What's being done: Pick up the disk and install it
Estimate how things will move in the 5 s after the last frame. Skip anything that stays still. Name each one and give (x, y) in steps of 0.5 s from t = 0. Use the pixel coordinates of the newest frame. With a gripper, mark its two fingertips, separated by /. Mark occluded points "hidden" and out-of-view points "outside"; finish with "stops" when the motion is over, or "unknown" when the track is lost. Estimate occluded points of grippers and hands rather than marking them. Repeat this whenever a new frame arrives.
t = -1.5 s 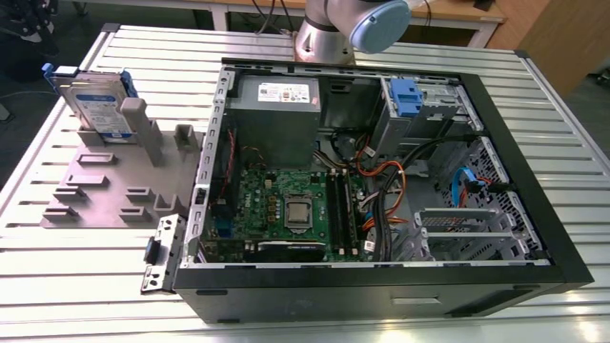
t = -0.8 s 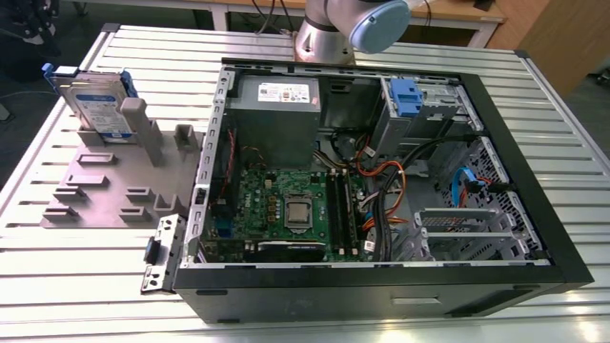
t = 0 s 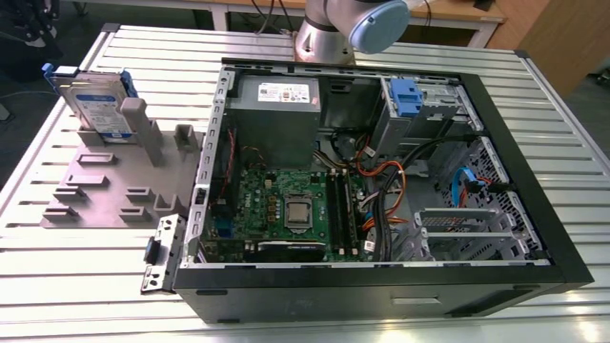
gripper: (59, 58)/(59, 58) (59, 58)/(59, 59) (59, 58)/(59, 59) (60, 58)/(58, 59) (66, 56)/(55, 67) (71, 54)/(52, 73) stops

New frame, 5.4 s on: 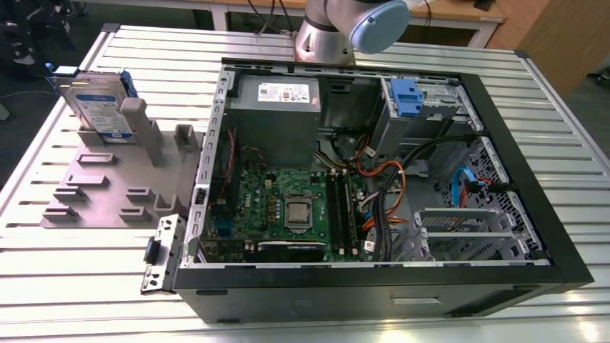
gripper: (72, 52)/(48, 75) (72, 52)/(48, 75) (73, 55)/(50, 77) (74, 59)/(52, 82) (74, 63)/(55, 87) (76, 68)/(58, 91) (80, 70)/(63, 93) stops

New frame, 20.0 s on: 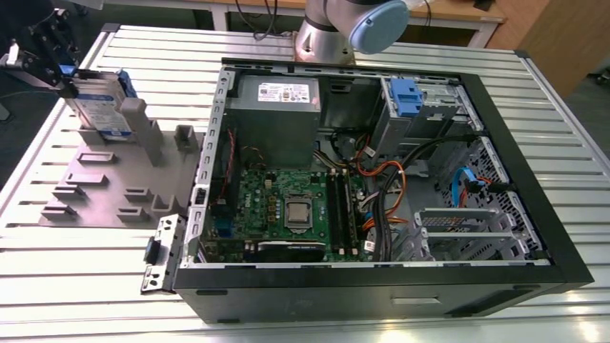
gripper: (80, 85)/(73, 97) (79, 84)/(72, 96) (79, 84)/(72, 95) (78, 83)/(71, 94) (78, 83)/(71, 94) (78, 81)/(70, 93) (76, 79)/(69, 90) (75, 77)/(68, 89) stops

